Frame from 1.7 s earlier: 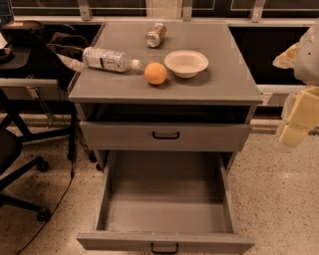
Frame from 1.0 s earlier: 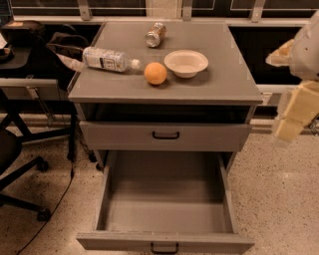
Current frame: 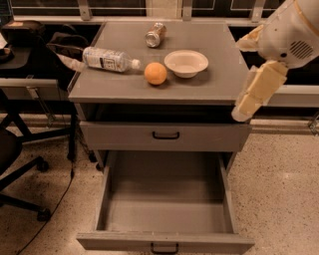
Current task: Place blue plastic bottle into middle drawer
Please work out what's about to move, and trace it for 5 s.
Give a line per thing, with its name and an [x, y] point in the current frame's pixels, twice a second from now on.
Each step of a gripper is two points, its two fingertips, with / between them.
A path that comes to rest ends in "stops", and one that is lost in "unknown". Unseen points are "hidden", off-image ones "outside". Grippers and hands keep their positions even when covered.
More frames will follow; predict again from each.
robot gripper with yellow fingers: [239, 117]/[238, 45] [222, 113]/[229, 42] [208, 104]/[220, 37] [195, 92]/[212, 31] [182, 81]/[204, 25] [160, 68]/[180, 16] [147, 64]/[166, 15] [142, 65]/[161, 17] [136, 62]/[153, 18] [130, 62]/[146, 20] [125, 65]/[140, 25]

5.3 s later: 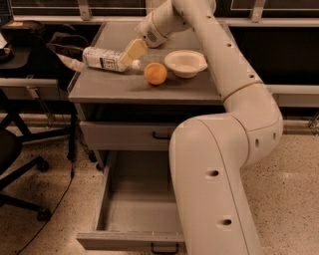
clear plastic bottle with blue label: [110, 60] [110, 60] [110, 60] [110, 60] [107, 62] [106, 62] [105, 60] [107, 55] [113, 49] [130, 48] [146, 47]
robot gripper with yellow fingers: [121, 67]/[137, 29] [115, 71]/[130, 35] [104, 73]/[119, 38] [104, 70]/[115, 43] [106, 65]/[108, 54] [105, 63]/[107, 53] [103, 62]/[105, 52] [107, 57]/[109, 46] [113, 51]/[114, 39] [131, 51]/[130, 37] [149, 50]/[147, 34]

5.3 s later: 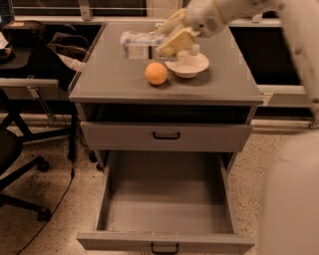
clear plastic bottle with blue label: [157, 46] [166, 33] [165, 31] [175, 50] [186, 75] [182, 95] [176, 112] [178, 126] [179, 140] [185, 157] [189, 171]
robot gripper with yellow fingers: [161, 50]/[158, 33] [169, 39]/[168, 18] [165, 39]/[168, 16] [174, 60]/[182, 33] [183, 87]/[195, 60] [179, 106]/[190, 81] [172, 120]/[184, 98] [173, 134]/[185, 113] [174, 147]/[186, 128] [180, 164]/[192, 146] [183, 177]/[196, 160]

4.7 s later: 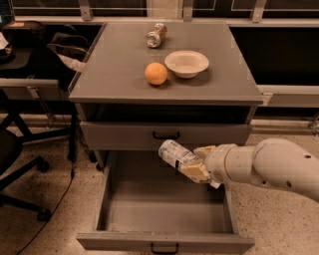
clear plastic bottle with blue label: [187, 162] [190, 174] [190, 184] [184, 187] [182, 189] [182, 191] [180, 194] [179, 195] [178, 195] [177, 196] [178, 200]
robot gripper with yellow fingers: [181, 169]/[194, 151] [183, 180]/[197, 164] [184, 189]/[197, 174] [179, 192]/[190, 178] [177, 194]/[188, 180] [178, 197]/[188, 183] [176, 200]/[186, 186] [175, 199]/[184, 187] stops

